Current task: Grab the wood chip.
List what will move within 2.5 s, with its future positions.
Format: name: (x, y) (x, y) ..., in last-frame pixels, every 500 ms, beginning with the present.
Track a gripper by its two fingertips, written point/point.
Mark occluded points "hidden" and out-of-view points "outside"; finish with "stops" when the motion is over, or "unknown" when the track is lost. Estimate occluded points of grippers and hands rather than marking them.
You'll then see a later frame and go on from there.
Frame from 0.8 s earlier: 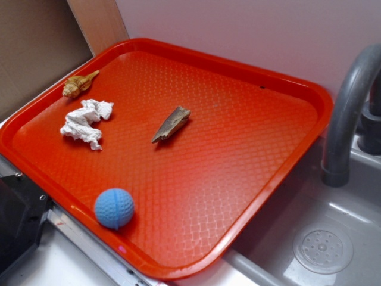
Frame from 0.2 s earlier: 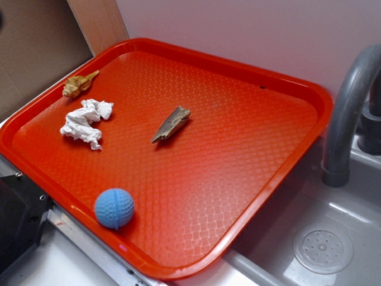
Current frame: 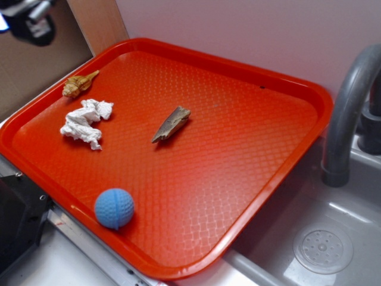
robot's right gripper: (19, 25)/(51, 36) (94, 61)/(134, 73) (144, 99)/(182, 115) (158, 122)/(194, 138) (173, 129)/(196, 141) (166, 118)/(184, 132)

